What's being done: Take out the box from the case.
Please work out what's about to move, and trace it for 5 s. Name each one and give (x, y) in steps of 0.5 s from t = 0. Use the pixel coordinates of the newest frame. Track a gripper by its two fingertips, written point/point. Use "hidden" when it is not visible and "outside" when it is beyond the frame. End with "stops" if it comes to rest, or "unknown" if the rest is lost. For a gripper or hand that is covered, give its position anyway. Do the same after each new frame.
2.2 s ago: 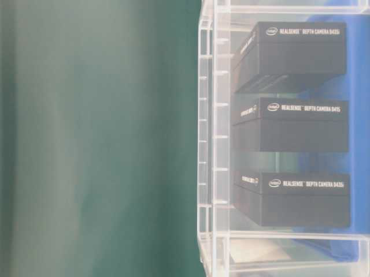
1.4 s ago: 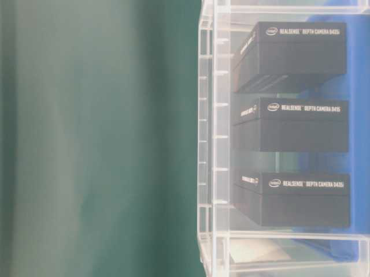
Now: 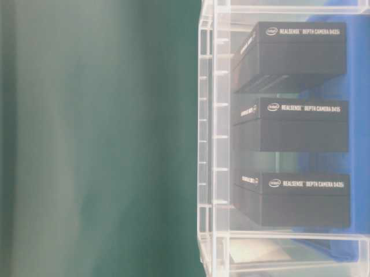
robot's right gripper: outside outside outside outside outside outside outside outside (149, 61)/outside (155, 130)/(163, 67) (153, 162)/(164, 99)

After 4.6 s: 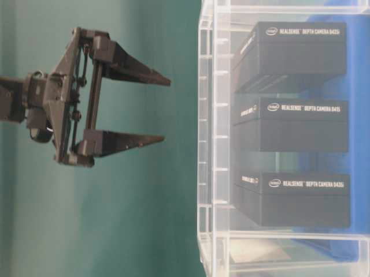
robot's right gripper: (154, 140)/(163, 77) (154, 164)/(164, 101) (154, 165)/(164, 101) (155, 165)/(165, 102) (161, 165)/(170, 101) (192, 155)/(195, 92) (212, 159)/(217, 97) (237, 161)/(241, 99) (264, 163)/(267, 100) (264, 158)/(267, 105) (265, 150)/(267, 105)

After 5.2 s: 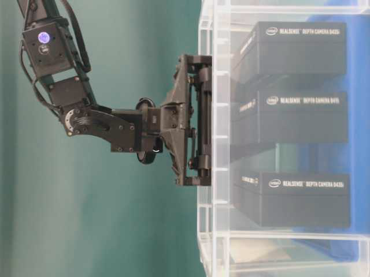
black RealSense D415 box: (291, 118) (253, 117) (187, 119) (140, 116) (121, 115) (120, 115) (120, 115) (120, 116) (115, 117) (99, 109) (81, 87)
robot's right gripper: (263, 147)/(264, 102) (228, 144)/(227, 99) (160, 146)/(161, 100) (115, 140)/(115, 93) (97, 141)/(99, 94) (97, 140)/(99, 93) (96, 141)/(99, 94) (97, 141)/(99, 94) (92, 146)/(95, 97) (73, 149)/(75, 85) (42, 140)/(46, 54)

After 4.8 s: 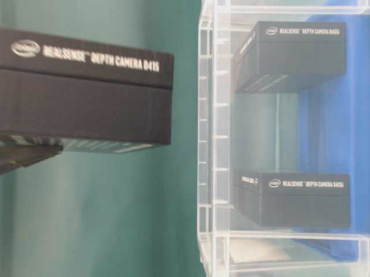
black RealSense D415 box: (84, 93) (74, 75) (197, 82) (321, 89) (369, 93) (369, 95) stops
robot's right gripper: (54, 145)/(57, 68) (40, 138)/(43, 49) (199, 150)/(196, 62) (336, 150)/(339, 62) outside outside outside (261, 159)/(278, 37) (133, 150)/(151, 36) (130, 145)/(146, 32) (132, 13)/outside

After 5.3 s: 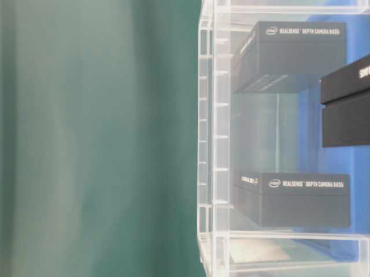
robot's left gripper: outside outside outside outside outside outside outside outside (116, 276)/(111, 214) (120, 220)/(112, 157) (122, 211)/(114, 148)

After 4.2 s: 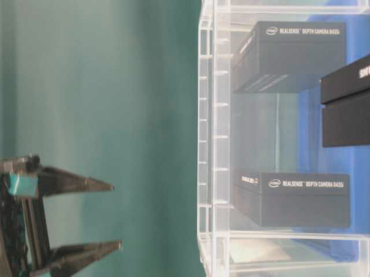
robot's left gripper: (116, 247)/(109, 185) (122, 211)/(114, 148) (122, 213)/(115, 150) (122, 214)/(115, 151) (122, 216)/(115, 153) (121, 216)/(115, 153) (153, 217)/(149, 155) (198, 221)/(195, 160) (231, 221)/(231, 161) (256, 224)/(253, 164) (257, 216)/(255, 169)

